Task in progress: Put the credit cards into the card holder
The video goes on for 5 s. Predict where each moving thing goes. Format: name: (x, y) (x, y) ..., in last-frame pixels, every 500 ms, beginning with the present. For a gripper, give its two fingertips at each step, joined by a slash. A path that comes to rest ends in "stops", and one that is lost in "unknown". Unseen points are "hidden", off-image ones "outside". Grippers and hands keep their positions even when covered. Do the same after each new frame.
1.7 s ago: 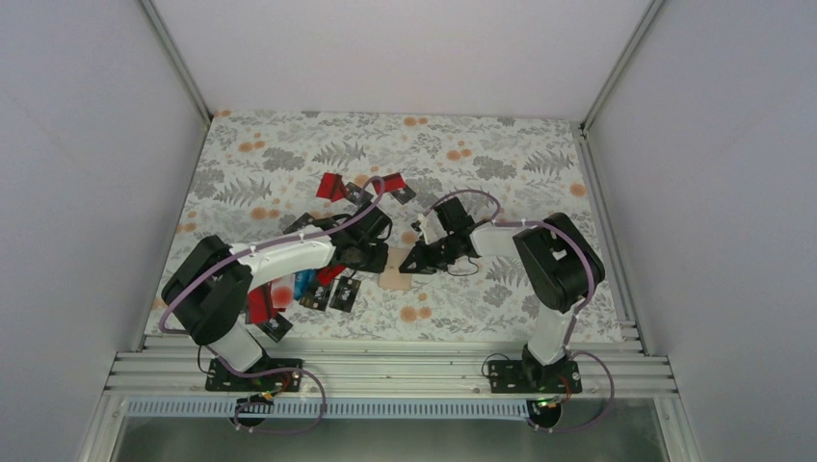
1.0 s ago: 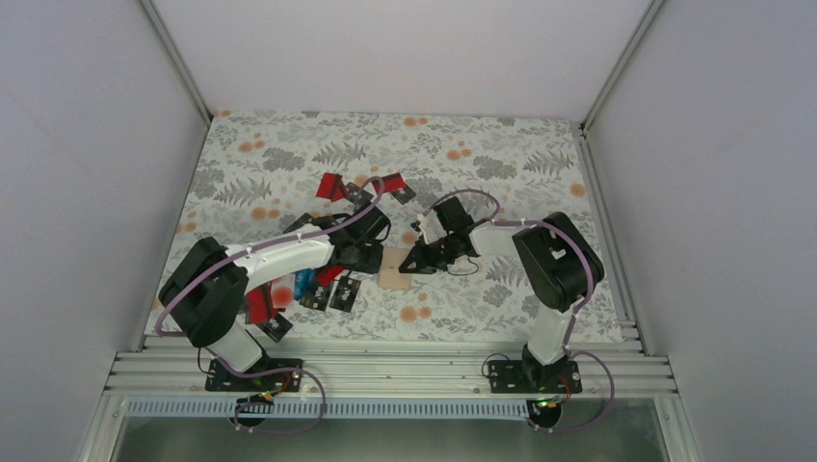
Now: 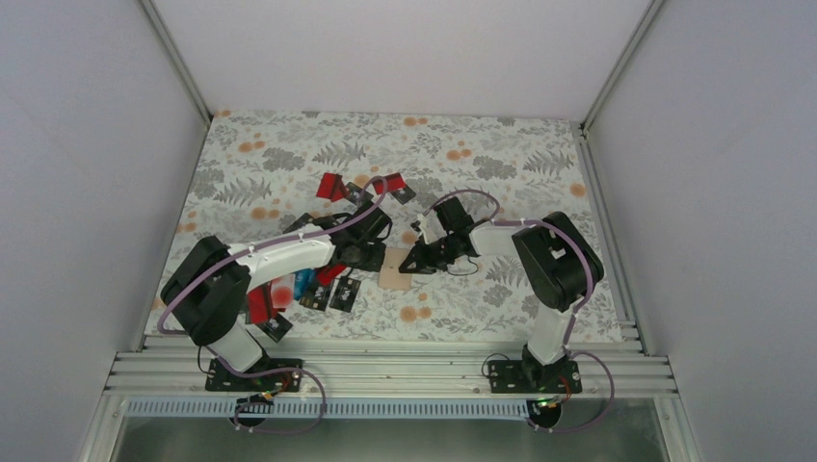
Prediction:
robot's left gripper: (370, 259)/(373, 259) (372, 260)/(373, 260) (382, 258)/(382, 258) (391, 264)/(391, 264) stops

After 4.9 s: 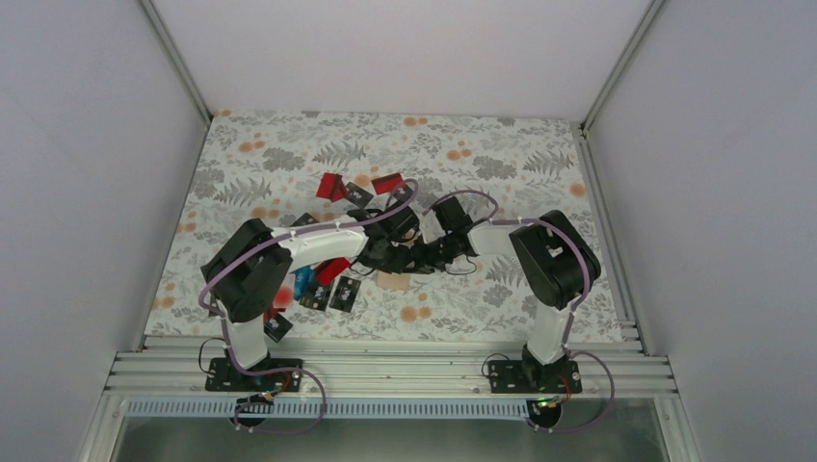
robot's left gripper: (393, 266)/(393, 266) (393, 267)/(393, 267) (389, 247)/(405, 252) (358, 202)/(398, 215) (313, 155)/(362, 167) (288, 137)/(337, 149) (255, 180)/(297, 184) (246, 201)/(285, 201) (245, 191)/(284, 193) stops
robot's right gripper: (398, 271)/(400, 271) (398, 271)/(399, 271) (399, 269)/(404, 269) (395, 230)/(425, 230) (416, 153)/(456, 152) (444, 141)/(489, 138) (490, 182)/(531, 183) (503, 200)/(542, 203) (506, 197)/(544, 197) stops

